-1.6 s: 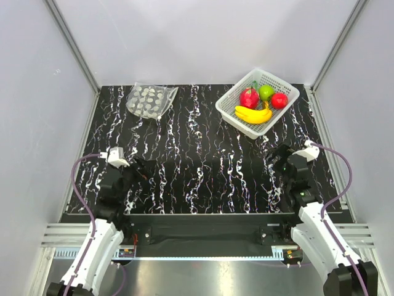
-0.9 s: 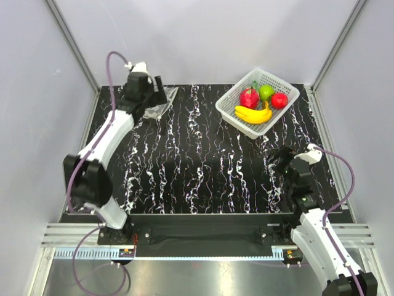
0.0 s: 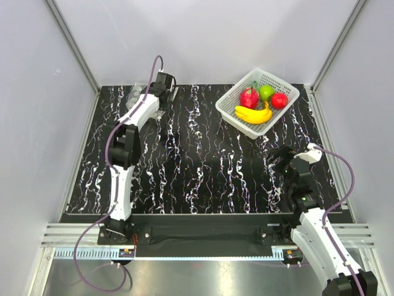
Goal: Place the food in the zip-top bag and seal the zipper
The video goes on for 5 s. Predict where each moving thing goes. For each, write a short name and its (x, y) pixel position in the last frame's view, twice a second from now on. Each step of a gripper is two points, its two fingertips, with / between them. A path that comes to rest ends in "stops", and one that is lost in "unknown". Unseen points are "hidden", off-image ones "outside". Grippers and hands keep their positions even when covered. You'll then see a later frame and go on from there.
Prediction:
clear dotted zip-top bag: (151, 101) (154, 101) (158, 101) (171, 112) (172, 123) (171, 130) (175, 134) (178, 137) (180, 142) (181, 146) (182, 146)
robot's left gripper: (155, 107)/(164, 109) (159, 112)/(162, 112) (159, 106)/(159, 106) (167, 116)/(167, 116) (167, 145)/(167, 145) (174, 149)/(174, 149) (178, 154)/(178, 154) (175, 154)/(175, 154) (166, 136)/(181, 139) (176, 140)/(189, 143) (182, 138)/(191, 141)
robot's right gripper: (272, 149)/(288, 159) (272, 149)/(288, 159) (267, 150)/(284, 159) (252, 121)/(267, 125) (207, 130)/(219, 134) (188, 142)/(201, 146) (185, 134)/(196, 138) (192, 140)/(194, 140) stops

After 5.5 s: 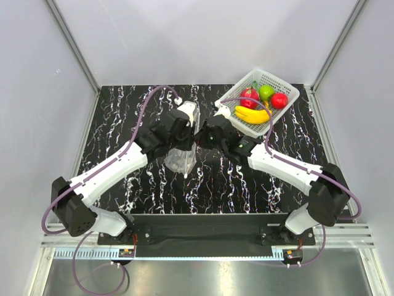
red dragon fruit: (249, 97) (249, 97) (249, 97) (249, 97) (249, 97) (249, 97) (249, 97) (249, 97) (249, 99) (248, 103) (249, 112)
green apple: (266, 92) (266, 92) (266, 92) (266, 92) (266, 92) (266, 92) (266, 92) hidden hidden (265, 97) (265, 104)
white plastic basket: (257, 103) (257, 103) (257, 103) (257, 103) (257, 103) (257, 103) (257, 103) (257, 103) (256, 105) (256, 109) (259, 117)
yellow banana bunch: (254, 114) (254, 114) (254, 114) (254, 114) (254, 114) (254, 114) (254, 114) (254, 114) (253, 116) (253, 120) (257, 129)
red apple: (279, 101) (279, 101) (279, 101) (279, 101) (279, 101) (279, 101) (279, 101) (279, 101) (279, 102) (279, 105) (281, 110)
robot's left gripper: (188, 140)/(193, 141) (188, 138)/(188, 138) (169, 125)/(169, 125) (163, 125)/(163, 125) (165, 129)/(165, 129) (173, 135)/(173, 135) (179, 130)/(180, 130) (180, 132)/(180, 132) (177, 134)/(177, 134) stops
robot's right gripper: (194, 137)/(194, 137) (198, 139)/(198, 139) (206, 144)/(206, 144) (207, 146)/(207, 146) (200, 148)/(203, 148) (195, 148)/(201, 148) (204, 142)/(211, 142) (249, 108)/(254, 110) (245, 125)/(248, 126) (255, 137)/(259, 138) (263, 146)/(269, 147)

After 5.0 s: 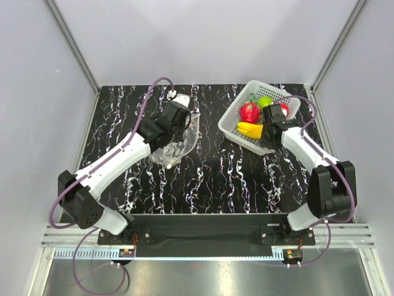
red dragon fruit: (249, 112) (250, 112) (250, 112) (249, 112) (250, 114) (249, 118) (249, 119) (249, 118) (250, 115) (254, 121) (255, 123)
green apple: (265, 104) hidden hidden hidden hidden (263, 105) hidden hidden hidden (255, 104) (254, 103)
yellow banana bunch: (257, 129) (257, 129) (258, 128) (258, 128) (258, 129) (260, 133) (260, 134) (260, 134) (261, 134) (265, 131) (266, 130)
robot's right gripper: (263, 146)/(269, 147) (249, 113)/(269, 116) (243, 108)/(261, 110) (245, 108)/(257, 109) (248, 103)/(260, 105) (246, 103)/(265, 107) (242, 114)/(260, 118) (243, 114)/(258, 118) (247, 104)/(262, 108) (242, 122)/(259, 127) (247, 120)/(255, 122)

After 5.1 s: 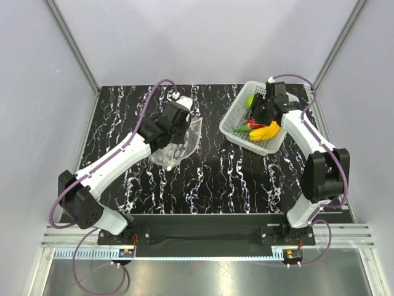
clear dotted zip-top bag: (176, 144) (176, 144) (176, 144) (176, 144) (176, 144) (176, 144) (177, 145) (178, 147) (180, 149) (182, 152) (185, 150)
red dragon fruit: (255, 123) (255, 123) (253, 122) (255, 107) (254, 99) (238, 127) (219, 145) (204, 151) (199, 153) (196, 156) (191, 164)
robot's left gripper: (179, 135)/(179, 135) (179, 135)/(179, 135) (179, 135)/(179, 135) (179, 135)/(179, 135) (179, 135)/(179, 135) (179, 136)/(179, 136) (180, 137)/(181, 137) (182, 138)/(182, 138) (185, 140)/(185, 140) (191, 142)/(191, 143) (194, 144)/(194, 144)
robot's right gripper: (246, 118)/(255, 121) (239, 118)/(252, 128) (240, 123)/(249, 132) (247, 129)/(247, 129) (255, 109)/(255, 109) (242, 143)/(242, 143) (219, 176)/(219, 176) (206, 168)/(206, 168) (198, 169)/(198, 169) (197, 175)/(197, 175) (194, 184)/(194, 184)

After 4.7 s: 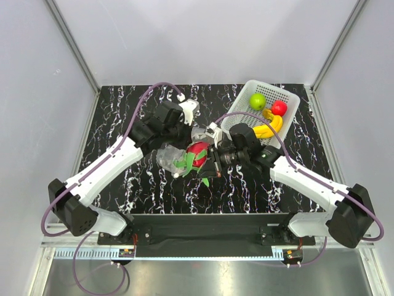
clear dotted zip-top bag: (182, 152) (186, 149) (194, 157) (197, 158) (199, 168) (198, 169) (199, 162) (195, 155) (186, 150) stops
red dragon fruit: (196, 157) (189, 167) (199, 163) (204, 154) (199, 167) (197, 171) (196, 168) (194, 162) (185, 157) stops
robot's left gripper: (191, 142)/(191, 142) (196, 146)/(196, 146) (203, 149)/(203, 149) (207, 154)/(207, 154) (209, 156)/(209, 156) (202, 147)/(202, 147) (200, 149)/(200, 149) (180, 134)/(180, 134) (171, 123)/(171, 123) (175, 132)/(175, 132) (174, 131)/(174, 131)
robot's right gripper: (197, 176)/(197, 176) (192, 189)/(192, 189) (204, 180)/(204, 180) (209, 173)/(209, 173) (201, 159)/(212, 157) (217, 156)/(228, 155) (223, 163)/(223, 163) (213, 140)/(213, 140) (212, 141)/(212, 141) (225, 138)/(237, 139) (250, 104)/(270, 111)

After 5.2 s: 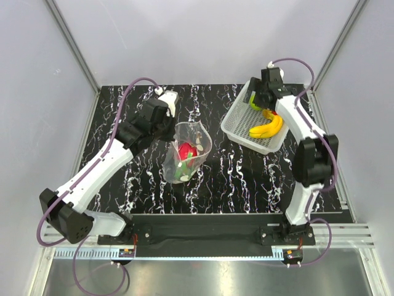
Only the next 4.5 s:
green apple: (258, 102) (258, 102) (258, 102) (259, 98) (250, 101) (227, 116) (204, 131) (193, 142) (190, 165) (188, 167)
robot's right gripper: (247, 101)/(266, 107) (253, 98)/(270, 104) (251, 98)/(265, 103) (252, 97)/(266, 102) (239, 108)/(253, 111) (205, 140)/(219, 138) (193, 139)/(208, 136) (185, 144)/(202, 141) (186, 142)/(204, 138) (206, 137)/(225, 137)

